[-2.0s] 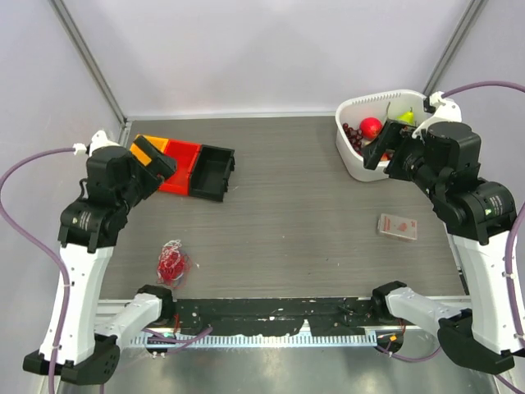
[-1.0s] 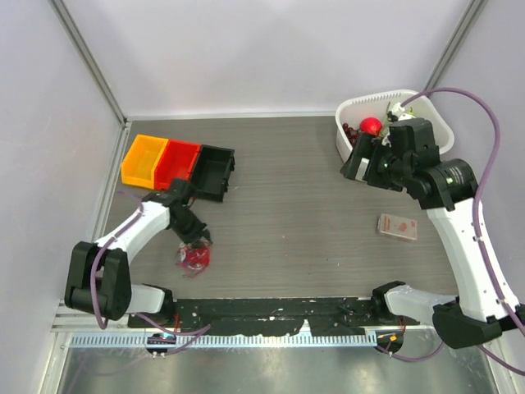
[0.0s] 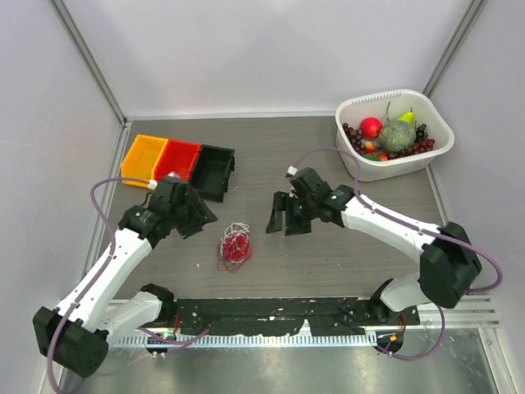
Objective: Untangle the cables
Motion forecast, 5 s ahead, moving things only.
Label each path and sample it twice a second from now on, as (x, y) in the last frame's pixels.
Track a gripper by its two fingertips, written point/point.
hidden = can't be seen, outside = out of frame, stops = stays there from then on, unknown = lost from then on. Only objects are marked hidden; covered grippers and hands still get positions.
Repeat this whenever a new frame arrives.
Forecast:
long red cable: (235, 251) (248, 255) (271, 257) (275, 253) (274, 254) (277, 254) (286, 248) (291, 212) (233, 169) (224, 180) (243, 209)
red cable: (235, 252) (249, 255) (273, 257) (277, 254) (276, 254) (278, 254) (288, 253) (309, 240) (331, 238) (337, 242) (337, 244)
white cable: (235, 238) (248, 242) (275, 244) (280, 242) (275, 244) (275, 246) (280, 247) (296, 235) (320, 232) (326, 232) (326, 233)
long purple cable: (233, 246) (246, 249) (268, 251) (271, 248) (270, 248) (272, 249) (279, 250) (294, 234) (318, 231) (322, 232) (323, 233)
purple cable: (233, 246) (246, 249) (268, 251) (271, 248) (270, 248) (272, 249) (279, 250) (294, 234) (318, 231) (322, 232) (323, 233)
purple cable: (233, 246) (246, 249) (269, 251) (273, 248) (272, 248) (274, 249) (279, 250) (296, 236) (319, 234) (325, 235) (325, 236)
robot's left gripper: (203, 229)/(217, 219) (225, 255)/(239, 245) (266, 240)/(285, 233) (236, 252)/(251, 251) (241, 254)/(255, 252) (252, 262)/(252, 262) (270, 237)/(270, 237) (276, 158)/(277, 158) (196, 99)/(196, 99) (212, 135)/(212, 135) (228, 196)/(228, 196)
robot's right gripper: (268, 231)/(285, 233) (242, 244)/(249, 244) (305, 233)/(305, 233) (292, 238)/(299, 239) (280, 250)/(287, 250) (280, 247)/(288, 246) (272, 247)/(288, 245) (300, 235)/(312, 237) (324, 231)/(338, 234) (329, 233)/(343, 235) (328, 232)/(342, 234)

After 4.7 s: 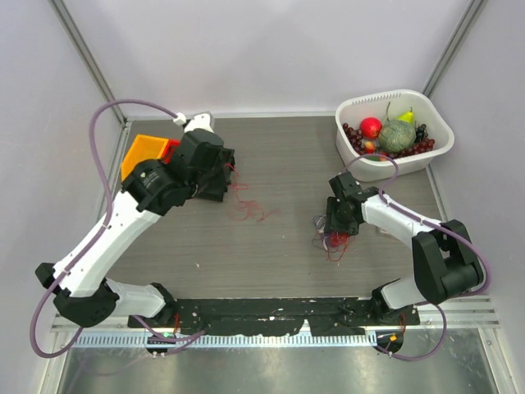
long red cable: (243, 199) (242, 218) (238, 225) (240, 226) (244, 226) (244, 225) (244, 225) (243, 228) (242, 236) (234, 209) (215, 161)
robot's left gripper: (227, 173)/(227, 173) (223, 207)/(224, 207) (201, 203)/(202, 203) (242, 211)/(245, 211) (226, 216)/(252, 217) (237, 206)/(256, 223) (236, 208)/(249, 228) (248, 221)/(250, 223) (248, 225)/(248, 225) (215, 162)/(216, 162) (200, 122)/(201, 122)

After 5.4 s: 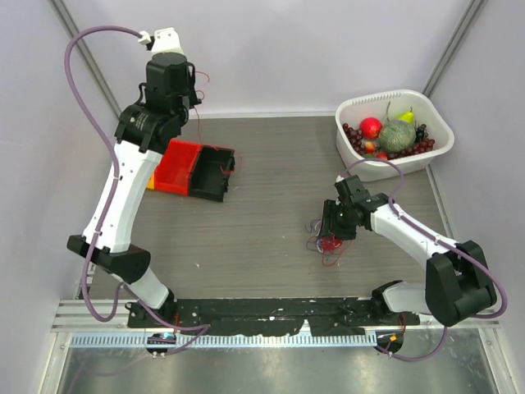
long red cable: (210, 138) (206, 140) (211, 152) (219, 154) (224, 154) (219, 161) (211, 170) stops
red cable: (330, 245) (330, 245) (330, 245) (330, 245) (330, 245) (330, 245) (330, 245) (330, 245) (330, 245) (328, 246) (287, 258)
white cable: (322, 235) (322, 235) (322, 235) (322, 235) (322, 235) (322, 235) (322, 235) (322, 235) (322, 235) (321, 235) (281, 245)
long purple cable: (316, 236) (316, 236) (316, 236) (316, 236) (316, 236) (316, 236) (316, 236) (316, 236) (316, 236) (314, 236) (271, 250)
purple cable: (316, 236) (316, 236) (316, 236) (316, 236) (316, 236) (316, 236) (316, 236) (316, 236) (316, 236) (314, 236) (269, 250)
purple cable: (320, 237) (320, 237) (320, 237) (320, 237) (320, 237) (320, 237) (320, 237) (320, 237) (320, 237) (318, 239) (275, 253)
robot's left gripper: (184, 88)/(184, 87) (185, 92)/(185, 92) (203, 105)/(203, 105) (221, 115)/(221, 115) (231, 118)/(232, 118) (192, 133)/(192, 133) (203, 155)/(203, 154) (208, 170)/(208, 169) (196, 165)/(213, 160) (213, 215)/(233, 207) (230, 241)/(248, 236)
robot's right gripper: (320, 236)/(334, 238) (321, 237)/(334, 239) (321, 237)/(334, 239) (321, 238)/(335, 240) (321, 238)/(335, 241) (321, 238)/(335, 240) (320, 238)/(334, 240) (320, 238)/(334, 240) (321, 238)/(334, 240) (317, 236)/(331, 237) (274, 246)/(288, 244)

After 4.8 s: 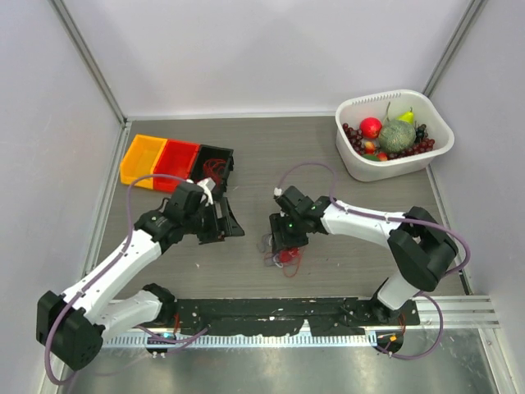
red cable: (288, 258) (285, 257) (285, 257) (285, 258) (285, 258) (285, 258) (283, 255) (291, 249) (304, 244) (308, 242) (308, 241)
white cable: (281, 246) (283, 241) (283, 241) (282, 241) (281, 241) (281, 241) (277, 244) (282, 233) (289, 232) (294, 232) (295, 234)
long purple cable: (271, 250) (271, 251) (271, 251) (271, 251) (271, 251) (271, 251) (272, 238) (275, 169) (235, 113) (248, 164) (240, 183)
purple cable: (269, 250) (268, 252) (268, 252) (268, 252) (268, 252) (268, 252) (271, 247) (273, 224) (253, 206) (252, 227) (257, 224)
purple cable: (275, 253) (276, 254) (276, 254) (276, 254) (276, 254) (276, 254) (275, 251) (283, 235) (292, 236) (296, 238) (297, 239)
robot's left gripper: (224, 238)/(243, 232) (261, 243)/(275, 243) (272, 244)/(280, 245) (263, 239)/(281, 240) (269, 245)/(274, 245) (275, 249)/(275, 249) (285, 232)/(285, 232) (255, 122)/(255, 123) (207, 65)/(207, 65) (248, 111)/(249, 111) (227, 148)/(228, 148)
robot's right gripper: (275, 249)/(289, 247) (294, 230)/(308, 231) (293, 243)/(304, 245) (286, 249)/(297, 251) (285, 251)/(297, 253) (283, 250)/(295, 251) (280, 248)/(288, 249) (294, 243)/(299, 245) (311, 240)/(317, 242) (319, 217)/(337, 220) (277, 228)/(283, 229)

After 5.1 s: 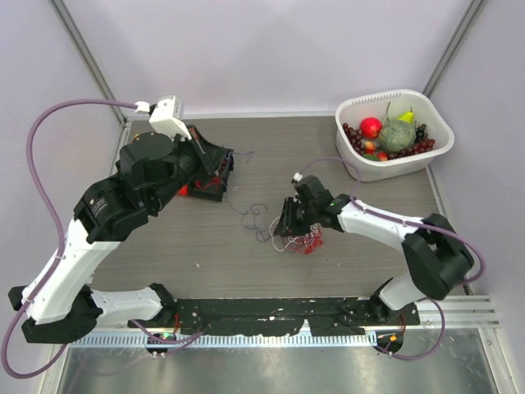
red cable: (308, 241) (345, 234) stops
white cable: (295, 234) (329, 234) stops
long purple cable: (239, 185) (232, 185) (231, 185) (230, 190) (215, 183) (193, 127) (168, 130) (130, 144) (136, 166) (224, 186) (220, 206)
purple cable: (258, 223) (250, 227) (249, 229) (249, 231) (250, 208) (326, 119) (351, 107) (369, 107) (366, 121) (321, 150) (315, 170)
purple cable: (297, 239) (334, 235) stops
robot's left gripper: (225, 149)/(226, 149) (218, 145)/(219, 144) (217, 145)/(217, 145) (215, 153)/(215, 153) (183, 145)/(183, 145) (98, 130)/(99, 129) (55, 141)/(56, 141) (38, 154)/(38, 154) (122, 145)/(122, 144) (189, 166)/(190, 166) (196, 199)/(196, 199)
robot's right gripper: (276, 232)/(282, 233) (313, 235)/(324, 236) (253, 211)/(265, 220) (242, 217)/(249, 226) (254, 188)/(254, 188) (353, 95)/(353, 95) (411, 88)/(411, 88) (435, 88)/(435, 88) (341, 103)/(341, 103) (312, 146)/(312, 146) (312, 154)/(313, 154)

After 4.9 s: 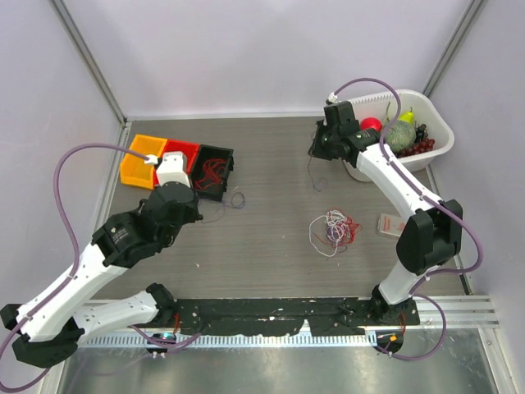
long purple cable: (220, 205) (217, 209) (218, 211) (218, 212) (217, 214) (216, 217) (215, 218) (215, 218) (213, 219) (214, 221) (235, 184)
purple cable: (316, 168) (306, 182) stops
robot's left gripper: (197, 196)/(197, 196) (191, 207)/(191, 207) (196, 211)/(196, 211) (197, 213)/(197, 213) (198, 213)/(198, 213) (198, 214)/(199, 214) (198, 214)/(199, 214) (198, 215)/(199, 215) (197, 215)/(198, 215) (197, 215)/(197, 215) (178, 216)/(178, 216)
robot's right gripper: (311, 153)/(311, 153) (305, 161)/(320, 162) (247, 189)/(256, 188) (245, 197)/(249, 197) (236, 203)/(239, 203) (232, 204)/(236, 203) (232, 205)/(236, 204) (226, 200)/(230, 199) (232, 208)/(238, 205) (242, 208)/(242, 208) (274, 149)/(274, 149)

